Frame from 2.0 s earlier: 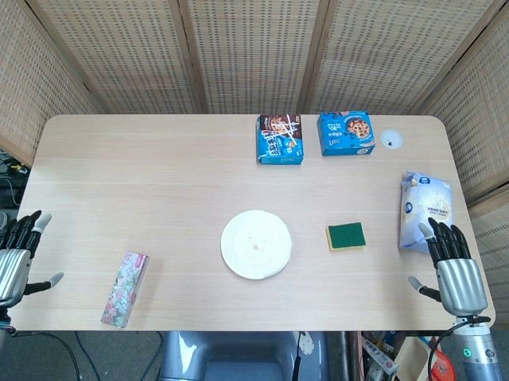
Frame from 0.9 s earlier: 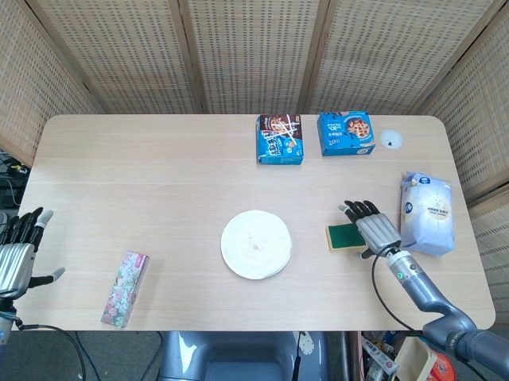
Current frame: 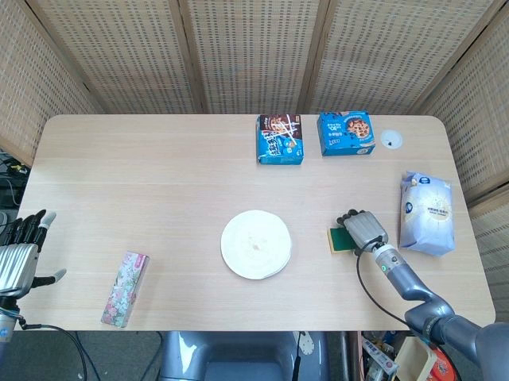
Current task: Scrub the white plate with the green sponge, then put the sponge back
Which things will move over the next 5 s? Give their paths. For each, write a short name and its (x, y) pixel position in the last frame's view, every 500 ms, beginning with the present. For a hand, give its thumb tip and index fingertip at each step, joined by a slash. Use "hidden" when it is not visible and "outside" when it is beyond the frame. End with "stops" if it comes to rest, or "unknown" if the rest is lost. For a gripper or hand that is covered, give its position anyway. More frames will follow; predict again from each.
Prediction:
green and yellow sponge: (348, 239) (339, 233) (284, 231) (262, 225) (251, 234) (256, 237) (259, 241) (258, 236) (265, 238) (267, 237) (261, 230)
right robot hand: (355, 253)/(338, 223) (346, 247)/(328, 218) (289, 244)/(269, 222) (270, 237)/(242, 218) (263, 242)/(237, 227) (269, 240)/(243, 229) (270, 245)/(245, 233) (270, 240)/(245, 228) (276, 243)/(253, 231) (277, 242)/(254, 230) (272, 236)/(249, 223)

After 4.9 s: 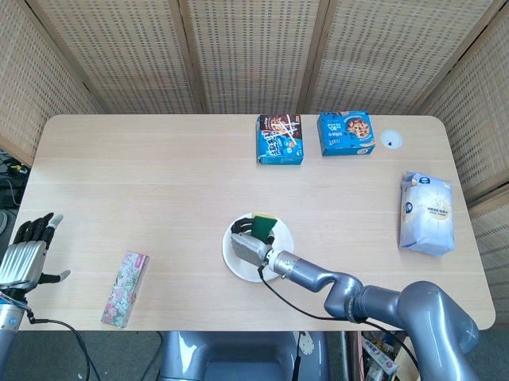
green and yellow sponge: (262, 229) (259, 237) (262, 237) (255, 226) (242, 239) (235, 242) (238, 243) (239, 246) (243, 247) (240, 246) (243, 241)
right robot hand: (272, 234)/(250, 221) (270, 243)/(247, 230) (272, 243)/(250, 231) (265, 236)/(242, 219) (249, 251)/(230, 226) (233, 255)/(227, 227) (239, 256)/(231, 228) (241, 258)/(231, 231) (245, 259)/(238, 232) (242, 257)/(233, 230) (246, 252)/(237, 226)

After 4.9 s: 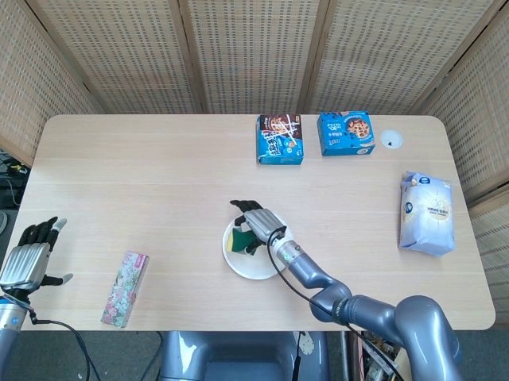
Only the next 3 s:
green and yellow sponge: (243, 240) (243, 241) (242, 235) (301, 219) (328, 219) stops
right robot hand: (246, 252)/(237, 225) (246, 252)/(237, 226) (245, 246)/(237, 220) (305, 230)/(295, 203) (334, 234)/(320, 194) (354, 244)/(346, 194) (367, 250)/(363, 195)

